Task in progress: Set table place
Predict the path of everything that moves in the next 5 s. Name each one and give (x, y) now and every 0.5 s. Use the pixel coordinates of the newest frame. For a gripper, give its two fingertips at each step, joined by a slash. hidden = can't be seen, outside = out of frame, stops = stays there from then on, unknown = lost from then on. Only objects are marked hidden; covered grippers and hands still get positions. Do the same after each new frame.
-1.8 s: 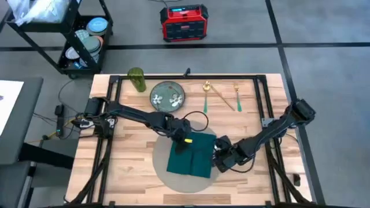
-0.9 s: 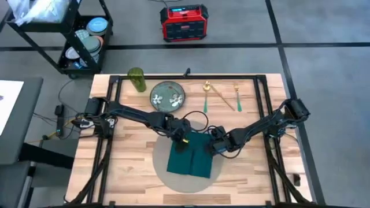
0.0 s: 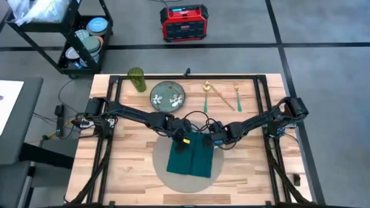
dark green cloth napkin: (191, 154) (189, 154) (187, 153) (184, 152) (183, 152) (181, 151) stops
left gripper: (176, 153)/(180, 153) (176, 153)/(180, 153) (170, 151)/(174, 151) (166, 148)/(170, 149) (163, 151)/(166, 151) (162, 153)/(166, 153) (163, 157)/(166, 158) (163, 158)/(166, 159) (163, 159)/(167, 159) (165, 160)/(169, 161) (174, 166)/(176, 167)
right gripper: (203, 143)/(206, 138) (201, 143)/(202, 140) (196, 141)/(197, 138) (189, 136)/(189, 133) (180, 138)/(181, 135) (175, 137)/(176, 134) (173, 134)/(175, 132) (173, 133)/(176, 131) (174, 133)/(178, 133) (178, 131)/(185, 133) (196, 127)/(204, 131)

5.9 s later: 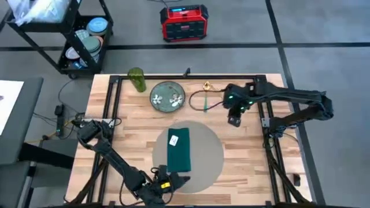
left gripper: (189, 176)/(190, 178) (191, 178)/(192, 180) (190, 179)/(191, 181) (181, 173)/(184, 179) (178, 169)/(184, 176) (177, 166)/(183, 173) stops
right gripper: (229, 122)/(238, 127) (235, 119)/(246, 127) (241, 116)/(253, 128) (244, 117)/(260, 131) (247, 118)/(263, 131) (247, 118)/(264, 131) (247, 118)/(264, 132) (248, 119)/(265, 132) (249, 119)/(266, 132) stops

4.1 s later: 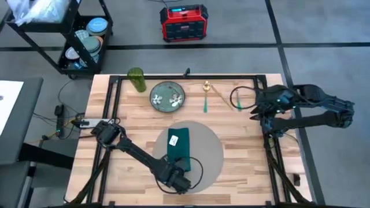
left gripper: (174, 165)/(183, 172) (175, 165)/(184, 172) (177, 166)/(185, 171) (178, 166)/(185, 171) (179, 166)/(185, 170) (180, 164)/(185, 168) (180, 164)/(185, 167) (179, 164)/(183, 167) (177, 163)/(182, 167) (173, 167)/(178, 171) (168, 177)/(172, 181)
right gripper: (250, 118)/(267, 132) (250, 118)/(267, 132) (252, 118)/(269, 132) (255, 118)/(271, 132) (257, 117)/(273, 132) (257, 117)/(273, 132) (257, 117)/(274, 132) (260, 116)/(275, 132) stops

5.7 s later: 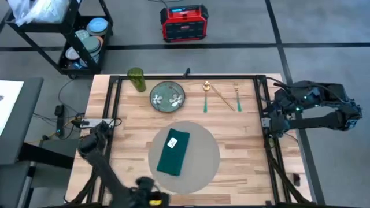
left gripper: (160, 192)/(164, 196) (175, 174)/(180, 179) (182, 172)/(186, 176) (173, 183)/(178, 188) (168, 184)/(172, 188) (166, 185)/(171, 190) (172, 181)/(177, 185) (183, 173)/(187, 177) (179, 176)/(183, 180) (166, 184)/(170, 188) (161, 181)/(166, 186)
right gripper: (262, 116)/(276, 132) (262, 116)/(276, 132) (262, 116)/(276, 132) (262, 114)/(276, 131) (231, 118)/(252, 130) (211, 133)/(231, 139) (203, 143)/(222, 146) (211, 139)/(233, 143) (218, 134)/(241, 138) (218, 133)/(239, 139) (217, 129)/(237, 137)

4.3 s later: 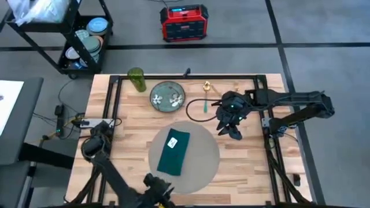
left gripper: (171, 184)/(174, 188) (158, 184)/(163, 188) (164, 177)/(170, 183) (165, 175)/(172, 180) (165, 172)/(175, 178) (165, 171)/(175, 177) (164, 170)/(174, 177) (165, 170)/(174, 176) (166, 170)/(172, 174) (166, 169)/(170, 171) (162, 168)/(166, 171)
right gripper: (219, 135)/(240, 139) (217, 130)/(238, 138) (216, 127)/(236, 136) (216, 127)/(237, 136) (216, 128)/(237, 136) (217, 128)/(237, 136) (218, 128)/(238, 137) (218, 128)/(239, 137) (218, 128)/(239, 137) (219, 129)/(240, 137) (222, 129)/(243, 137)

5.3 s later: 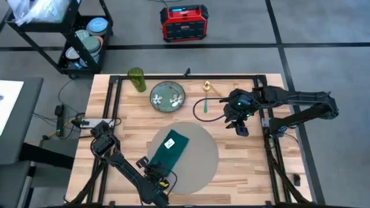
left gripper: (157, 167)/(161, 169) (153, 164)/(157, 166) (153, 163)/(156, 165) (153, 163)/(157, 165) (153, 162)/(156, 165) (153, 162)/(156, 164) (153, 161)/(157, 163) (154, 160)/(158, 163) (152, 161)/(156, 163) (149, 161)/(153, 164) (145, 162)/(149, 166)
right gripper: (226, 128)/(247, 136) (229, 126)/(250, 134) (208, 130)/(228, 136) (192, 135)/(209, 136) (185, 137)/(197, 138) (181, 139)/(191, 140) (181, 141)/(190, 142) (180, 143)/(190, 144) (182, 145)/(191, 146) (185, 148)/(194, 149) (188, 151)/(197, 151)

